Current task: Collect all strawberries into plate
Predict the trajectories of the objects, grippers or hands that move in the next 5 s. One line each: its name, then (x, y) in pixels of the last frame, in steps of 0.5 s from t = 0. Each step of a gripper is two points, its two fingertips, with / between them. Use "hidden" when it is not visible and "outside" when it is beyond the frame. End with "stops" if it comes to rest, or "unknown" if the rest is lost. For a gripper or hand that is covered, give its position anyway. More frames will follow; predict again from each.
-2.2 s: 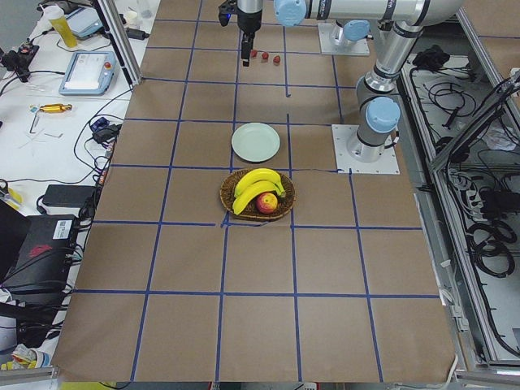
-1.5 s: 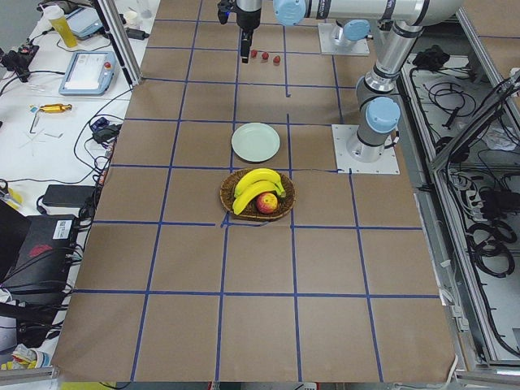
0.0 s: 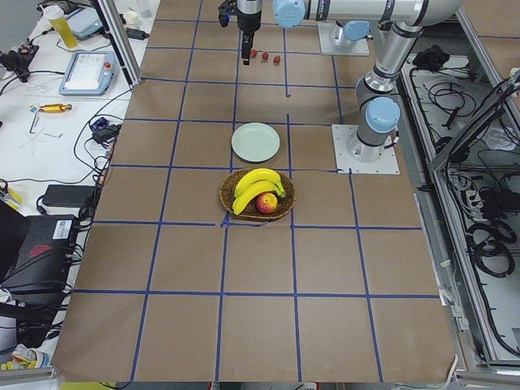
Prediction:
red strawberry: (253, 54) (253, 54) (253, 54) (253, 54) hidden hidden hidden (249, 80) (250, 84) (251, 90) (251, 91)
robot's right gripper: (248, 4)/outside (248, 35)/(247, 24) (253, 55)/(252, 44) (254, 57)/(252, 47) (253, 56)/(253, 51) (246, 52)/(246, 48) (244, 61)/(244, 57) (245, 79)/(246, 75) (250, 91)/(251, 86) (250, 88)/(252, 77) (249, 64)/(253, 52)

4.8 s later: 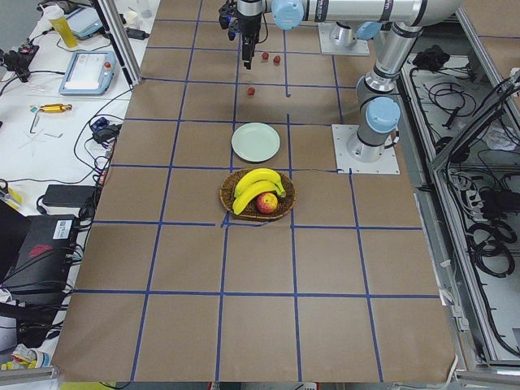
red strawberry: (265, 56) (265, 56) (264, 56) (264, 56) (263, 62) (262, 75) (261, 89) (260, 95) (260, 100) stops
robot's right gripper: (248, 70)/(252, 58) (255, 62)/(258, 50) (262, 63)/(264, 51) (263, 62)/(264, 54) (255, 59)/(256, 55) (251, 70)/(252, 67) (258, 92)/(259, 89) (258, 103)/(259, 99) (256, 97)/(259, 85) (262, 76)/(264, 64) (263, 69)/(266, 59)

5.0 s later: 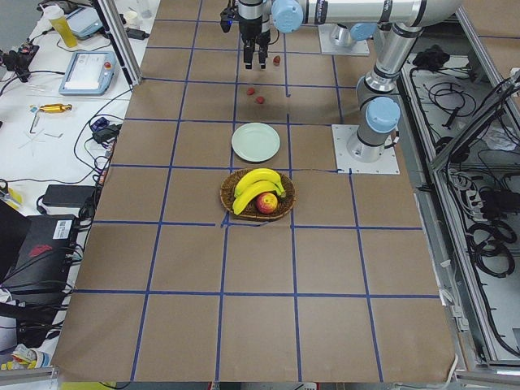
red strawberry: (276, 59) (276, 59) (276, 59) (273, 59) (259, 59) (253, 82) (249, 100) (249, 103) stops
robot's right gripper: (263, 69)/(265, 59) (269, 67)/(271, 57) (274, 66)/(276, 57) (274, 64)/(274, 60) (255, 63)/(256, 59) (242, 86)/(244, 83) (247, 108)/(248, 104) (247, 110)/(249, 105) (243, 94)/(248, 82) (248, 66)/(252, 54) (255, 48)/(256, 37)

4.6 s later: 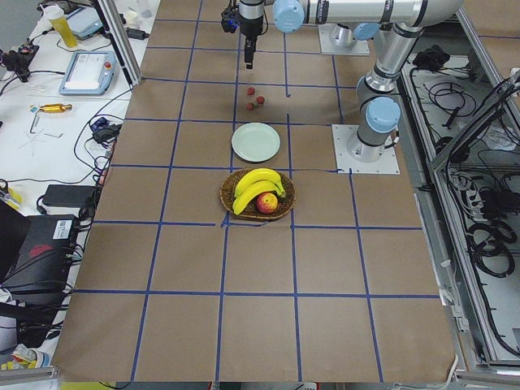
red strawberry: (249, 106) (249, 106) (249, 106) (249, 106) (249, 106) (249, 106) (249, 106) (249, 108) (248, 111) (246, 115) (248, 121)
robot's left gripper: (250, 70)/(252, 54) (250, 70)/(252, 54) (250, 71)/(252, 55) (251, 73)/(254, 57) (250, 78)/(252, 62) (247, 102)/(248, 87) (247, 112)/(247, 98) (247, 115)/(248, 102) (246, 113)/(246, 108) (243, 119)/(244, 114) (251, 132)/(252, 127)
robot's right gripper: (249, 63)/(253, 51) (254, 46)/(255, 34) (247, 9)/outside outside stops

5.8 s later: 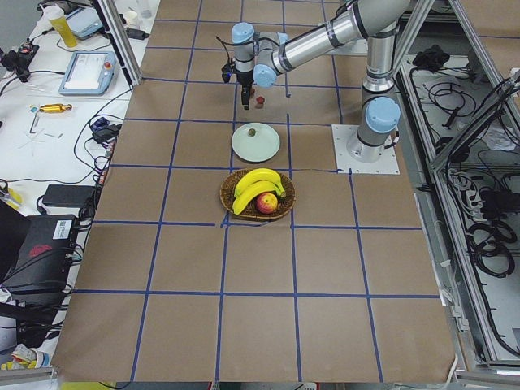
red strawberry: (260, 100) (260, 100) (257, 105) (254, 110) (253, 117) (252, 127) (252, 138) stops
robot's left gripper: (247, 110)/(249, 97) (257, 105)/(258, 93) (258, 106)/(259, 97) (255, 107)/(256, 103) (249, 126)/(250, 121) (252, 141)/(253, 136) (250, 133)/(253, 120) (247, 106)/(247, 93) (244, 97)/(242, 84) (247, 97)/(246, 86) (248, 96)/(248, 94)

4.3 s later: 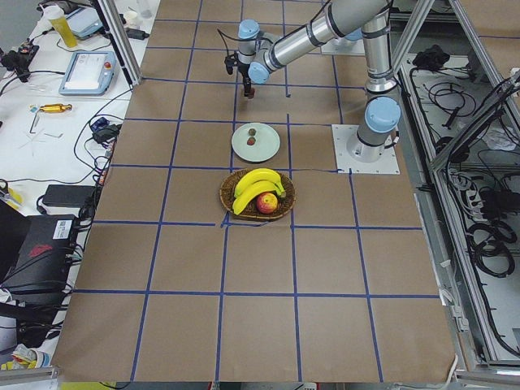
red strawberry: (251, 91) (253, 92) (252, 101) (250, 116) (248, 131) (248, 153) (250, 151) stops
robot's left gripper: (246, 97)/(245, 85) (247, 96)/(247, 90) (249, 97)/(249, 95) (245, 109)/(245, 107) (241, 136)/(241, 134) (242, 144)/(244, 134) (237, 127)/(241, 112) (241, 95)/(246, 78) (246, 74)/(252, 59) (231, 68)/(237, 53) (230, 64)/(236, 48)

